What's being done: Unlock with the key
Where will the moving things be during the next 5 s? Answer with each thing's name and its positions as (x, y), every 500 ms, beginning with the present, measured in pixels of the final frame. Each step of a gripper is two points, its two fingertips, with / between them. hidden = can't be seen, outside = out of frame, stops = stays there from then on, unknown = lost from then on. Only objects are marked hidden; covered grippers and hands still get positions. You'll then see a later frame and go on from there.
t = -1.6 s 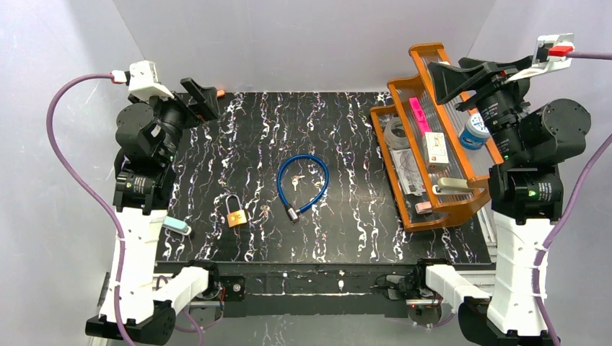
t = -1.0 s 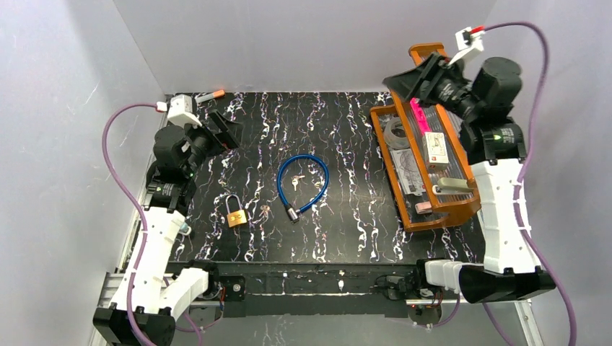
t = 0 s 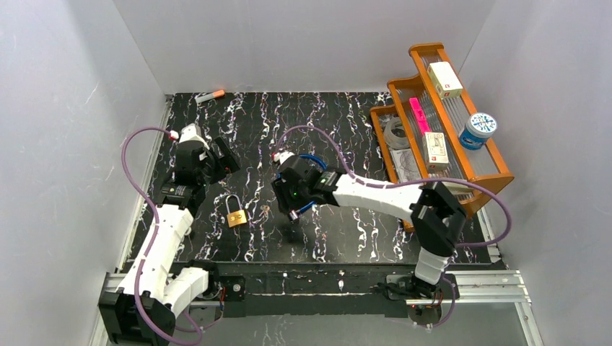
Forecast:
small silver key: (267, 212) (267, 212) (267, 212) (270, 209) (281, 196) (277, 184) (273, 173) (269, 168) (266, 173) (265, 173) (264, 163)
robot's left gripper: (216, 169)/(237, 156) (202, 180)/(224, 164) (194, 185)/(216, 169) (195, 188)/(218, 171) (219, 187)/(239, 172) (257, 179)/(264, 160) (262, 173)/(266, 153) (272, 185)/(265, 157) (272, 180)/(266, 165) (269, 173)/(269, 173) (268, 164)/(268, 164)
robot's right gripper: (279, 210)/(292, 204) (261, 215)/(271, 209) (263, 207)/(269, 202) (266, 205)/(266, 205) (277, 185)/(277, 185) (270, 177)/(270, 177) (275, 170)/(275, 170) (271, 161)/(271, 161) (267, 173)/(267, 173) (268, 175)/(268, 175) (270, 176)/(279, 165)

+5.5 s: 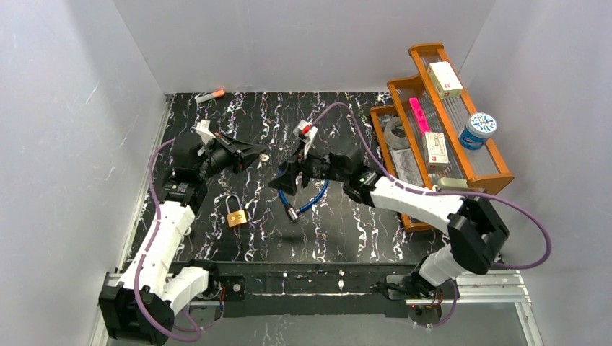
small silver key: (264, 157) (264, 162) (263, 163) (263, 161) (263, 161) (263, 163) (264, 163) (271, 152) stops
robot's left gripper: (264, 147)/(264, 147) (265, 152)/(265, 152) (265, 152)/(265, 152) (264, 151)/(264, 151) (264, 151)/(264, 151) (262, 153)/(262, 152) (255, 169)/(261, 148) (258, 157)/(262, 148) (265, 155)/(265, 151) stops
robot's right gripper: (268, 184)/(278, 168) (263, 172)/(266, 167) (261, 170)/(264, 165) (260, 168)/(261, 165) (259, 169)/(260, 167) (262, 168)/(262, 168) (268, 166)/(268, 166) (275, 149)/(275, 149) stops

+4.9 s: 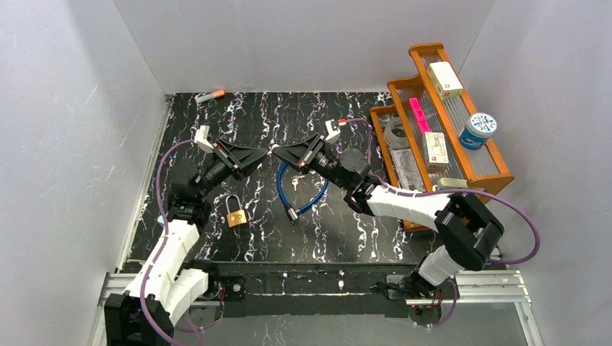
small silver key: (273, 148) (272, 149) (273, 146) (272, 157) (272, 172) (272, 182) (274, 185) stops
robot's left gripper: (267, 152)/(266, 150) (268, 153)/(268, 153) (267, 149)/(267, 149) (267, 159)/(267, 159) (267, 173)/(267, 173) (271, 183)/(271, 183) stops
robot's right gripper: (274, 149)/(274, 149) (273, 150)/(273, 150) (290, 152)/(292, 159) (287, 171)/(292, 163) (275, 181)/(278, 171) (271, 188)/(270, 178) (278, 193)/(275, 188) (279, 195)/(277, 191) (275, 193)/(274, 190) (275, 192)/(274, 185) (282, 188)/(282, 180)

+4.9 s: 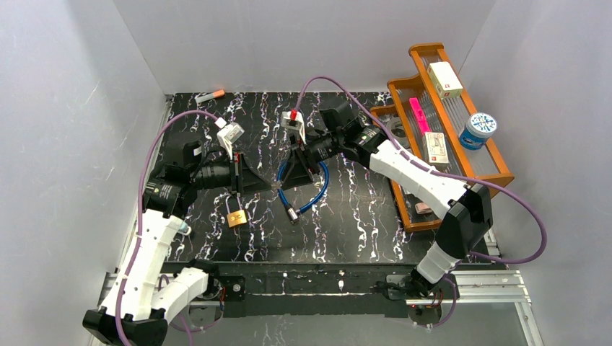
brass padlock: (235, 212) (235, 212) (235, 212) (235, 212) (235, 212) (235, 212) (235, 212) (235, 212) (237, 210) (245, 200) (253, 190)
small silver key: (276, 185) (276, 186) (274, 185) (274, 188) (275, 188) (278, 184) (282, 176) (286, 175) (286, 176) (287, 182) (288, 188)
robot's left gripper: (271, 185)/(271, 185) (272, 185)/(272, 185) (272, 185)/(272, 185) (272, 187)/(272, 187) (271, 186)/(273, 187) (249, 165)/(269, 166) (222, 192)/(245, 177) (224, 218)/(246, 206) (230, 223)/(248, 214) (235, 222)/(247, 215) (255, 194)/(266, 187)
robot's right gripper: (281, 188)/(281, 179) (281, 188)/(279, 178) (276, 185)/(274, 181) (278, 191)/(277, 189) (277, 190)/(277, 190) (280, 188)/(280, 188) (285, 172)/(285, 172) (288, 175)/(288, 175) (288, 175)/(288, 175) (288, 178)/(288, 178) (289, 187)/(289, 187)

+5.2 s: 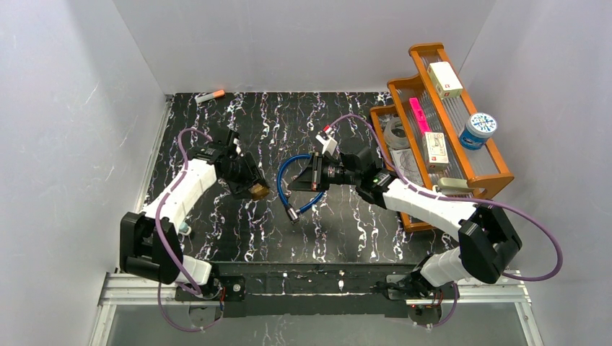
small silver key: (288, 190) (280, 202) (275, 201) (275, 199) (274, 197) (273, 195) (271, 194) (270, 193) (270, 191) (268, 189) (266, 187)
robot's left gripper: (257, 195)/(268, 186) (257, 187)/(267, 177) (258, 182)/(267, 171) (261, 179)/(270, 168) (263, 183)/(271, 171) (263, 186)/(271, 174) (263, 184)/(271, 173) (263, 186)/(271, 174) (263, 185)/(270, 173) stops
robot's right gripper: (289, 187)/(289, 187) (281, 198)/(281, 198) (276, 199)/(276, 199) (276, 195)/(276, 195) (276, 195)/(276, 195) (275, 194)/(275, 194) (272, 196)/(272, 196) (273, 194)/(273, 194) (273, 192)/(273, 192) (270, 190)/(270, 190) (269, 187)/(269, 187)

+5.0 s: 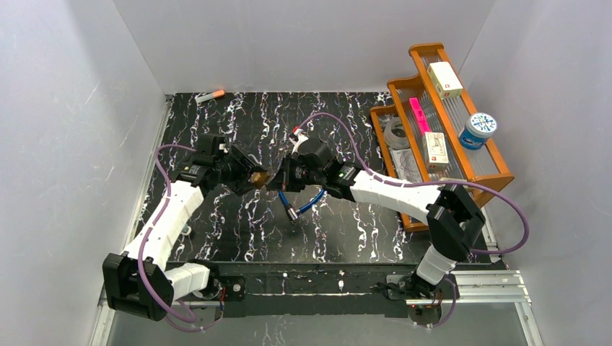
brass padlock: (255, 176) (254, 174) (252, 172) (252, 170) (254, 170) (256, 169) (260, 165) (264, 157) (272, 138) (278, 123) (279, 121)
small silver key: (266, 186) (264, 184) (262, 183) (261, 182) (264, 181) (267, 180) (269, 177) (274, 171) (280, 156) (285, 143) (286, 143)
robot's left gripper: (260, 183)/(266, 170) (258, 181)/(264, 168) (256, 180)/(262, 167) (254, 179)/(261, 166) (254, 179)/(261, 167) (257, 178)/(264, 166) (258, 170)/(270, 150) (254, 164)/(266, 145) (254, 156)/(265, 140) (276, 127)/(273, 117) (280, 125)/(279, 123)
robot's right gripper: (268, 187)/(268, 187) (266, 185)/(266, 185) (265, 185)/(265, 185) (263, 184)/(263, 184) (261, 180)/(261, 180) (267, 180)/(267, 180) (271, 176)/(271, 176) (274, 174)/(274, 174) (280, 156)/(280, 156) (287, 144)/(287, 144) (287, 142)/(287, 142)

